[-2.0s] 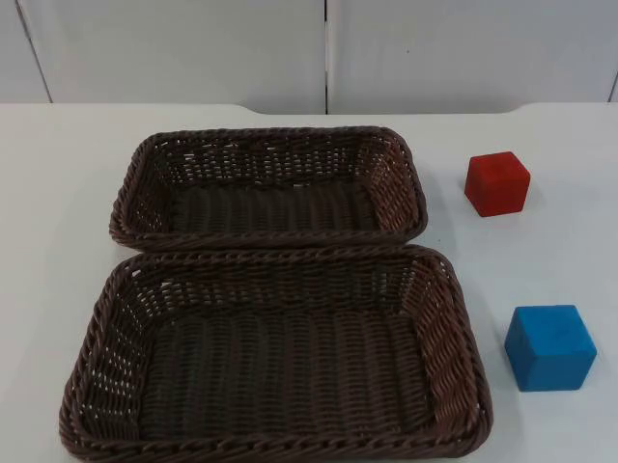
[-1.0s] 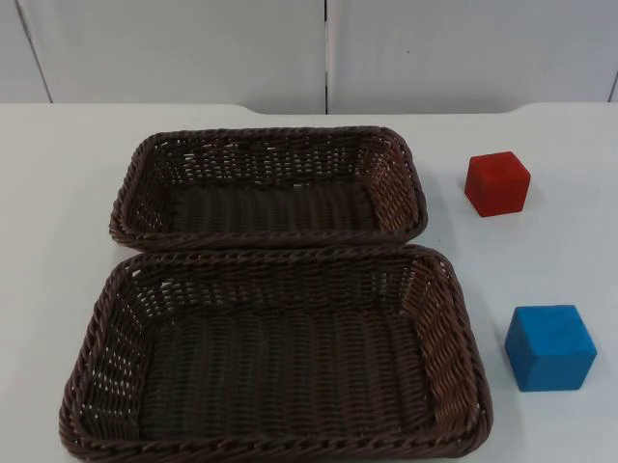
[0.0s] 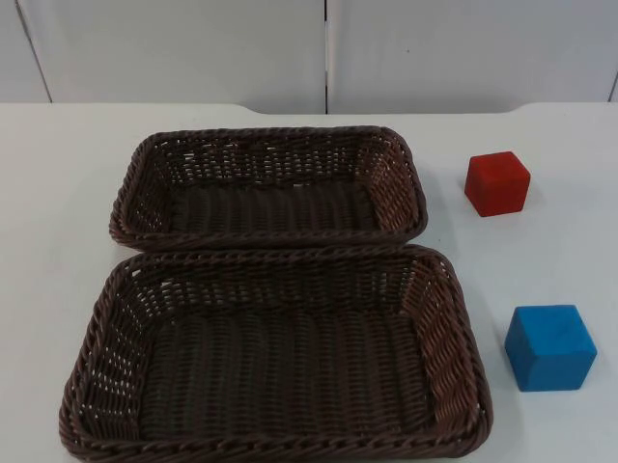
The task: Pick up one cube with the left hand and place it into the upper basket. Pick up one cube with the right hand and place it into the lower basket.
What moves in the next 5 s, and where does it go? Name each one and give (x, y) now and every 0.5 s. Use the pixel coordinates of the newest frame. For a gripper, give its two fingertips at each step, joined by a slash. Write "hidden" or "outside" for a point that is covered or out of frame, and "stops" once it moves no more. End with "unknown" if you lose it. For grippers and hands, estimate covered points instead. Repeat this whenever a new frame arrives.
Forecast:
left gripper: outside (25, 27)/(25, 17) (161, 97)/(161, 89) (261, 121)/(260, 112) (359, 143)/(354, 132) (481, 202)/(469, 180) (586, 281)/(565, 231) (610, 358)/(582, 271) (591, 398)/(558, 292) (570, 416)/(542, 314) (554, 414)/(532, 326)

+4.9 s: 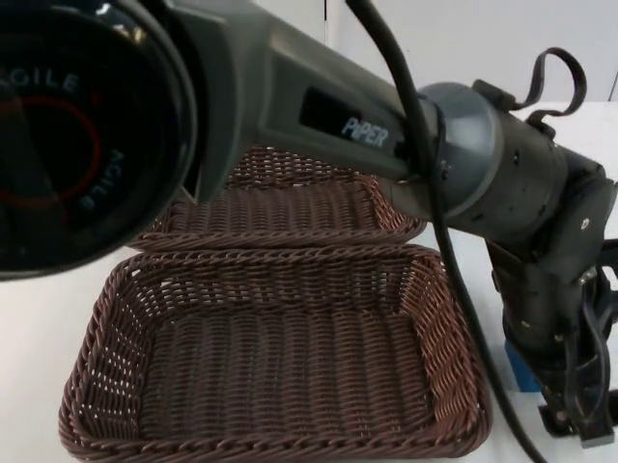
blue cube: (550, 348) (553, 336) (592, 217) (532, 89) (387, 35) (269, 61) (212, 90) (207, 98) (206, 111) (225, 143) (243, 175)
left gripper: (558, 422)/(532, 322) (550, 365)/(539, 314) (598, 237)/(578, 193) (564, 103)/(521, 69) (429, 46)/(374, 19) (308, 68)/(256, 40) (249, 95)/(203, 65) (242, 100)/(199, 75) (239, 111)/(198, 91) (254, 148)/(212, 125) (268, 185)/(227, 160)

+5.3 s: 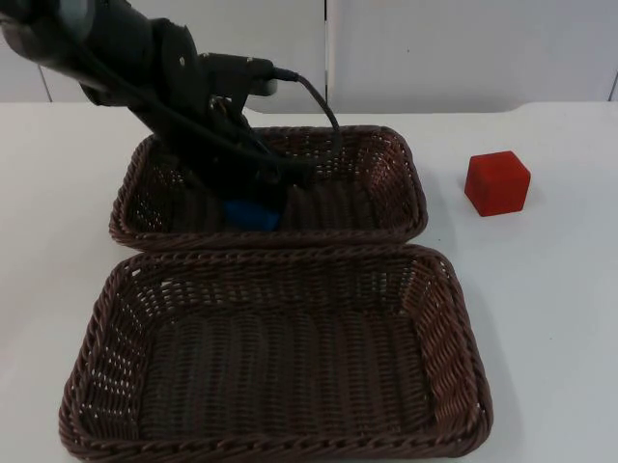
left gripper: (276, 206)/(236, 180) (295, 196)/(205, 173) (300, 94)/(195, 81) outside outside outside outside (39, 109)/(41, 94) (15, 128)/(17, 115) (11, 130)/(13, 118) (9, 131)/(11, 120)

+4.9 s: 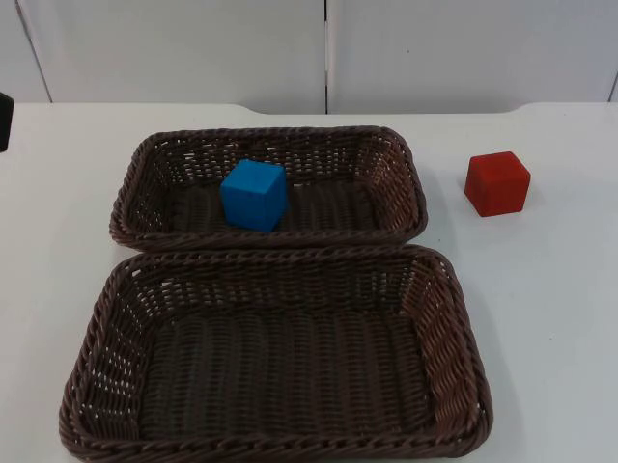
red cube: (497, 183) (497, 183) (497, 183) (497, 183) (497, 183) (497, 183) (497, 183) (497, 183) (505, 170) (524, 136) (555, 92)
right gripper: outside outside outside outside outside (496, 99)/(597, 89) (478, 137)/(574, 124) (462, 171)/(554, 156) (464, 177)/(544, 161) (493, 141)/(549, 124) (528, 96)/(573, 77)

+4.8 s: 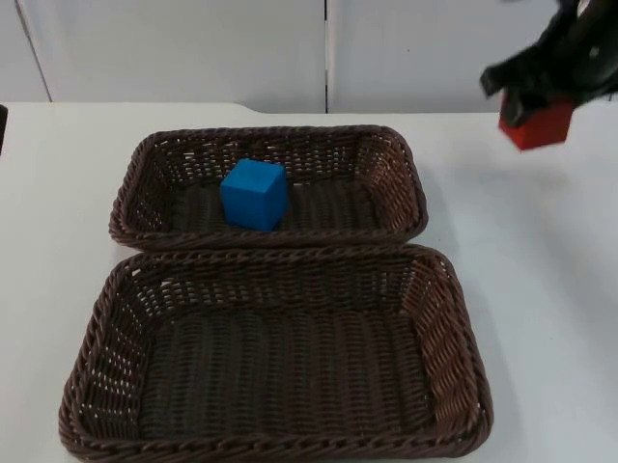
red cube: (536, 116) (580, 58) (600, 22) (586, 41) (508, 120) (431, 199) (381, 244) (362, 228) (321, 291) (315, 342) (318, 367)
right gripper: (510, 120)/(552, 101) (552, 62)/(598, 43) (575, 25)/(616, 7) (560, 46)/(601, 25) (481, 129)/(521, 99) (402, 211)/(441, 173) (350, 259)/(390, 216) (330, 241)/(371, 201) (290, 317)/(330, 269) (280, 377)/(324, 322) (282, 363)/(327, 310)

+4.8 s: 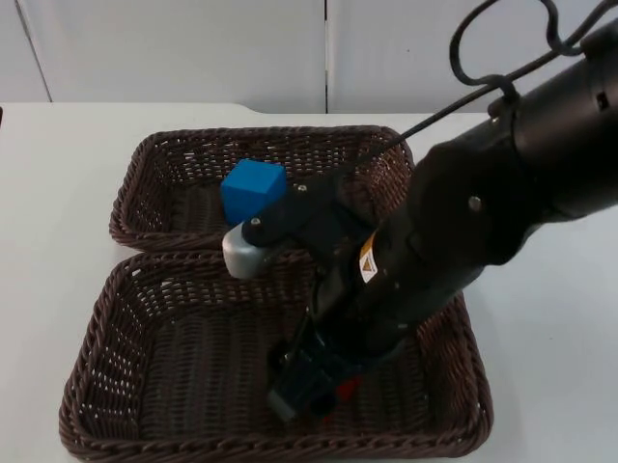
right gripper: (280, 407)/(326, 347) (284, 298)/(329, 254) (289, 188)/(331, 160) (295, 88)/(335, 74) (320, 54)/(350, 46) (416, 92)/(434, 84) outside outside outside outside outside

